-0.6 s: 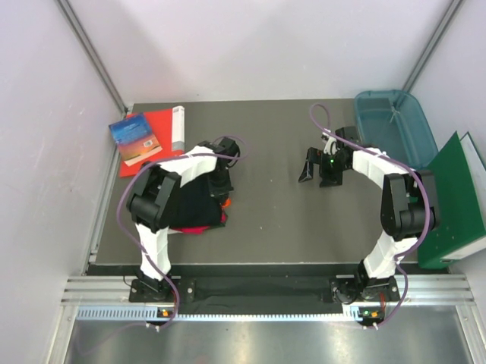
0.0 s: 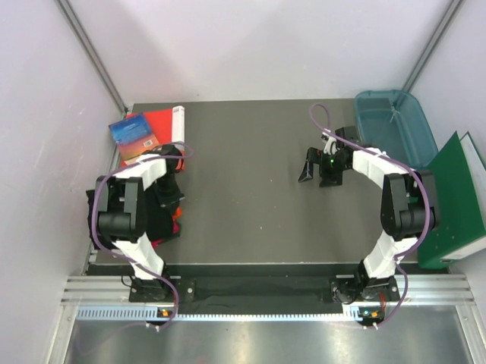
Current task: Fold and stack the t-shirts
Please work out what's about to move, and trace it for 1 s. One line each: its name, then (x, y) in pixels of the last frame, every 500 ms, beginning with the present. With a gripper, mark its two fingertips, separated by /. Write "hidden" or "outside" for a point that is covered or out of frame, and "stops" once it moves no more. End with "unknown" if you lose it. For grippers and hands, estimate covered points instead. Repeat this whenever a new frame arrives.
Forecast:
stack of folded t-shirts, black on top: (135, 212) (123, 218) (115, 222)
robot's left gripper: (173, 214)/(173, 214) (155, 230)/(155, 230) (143, 210)/(168, 196)

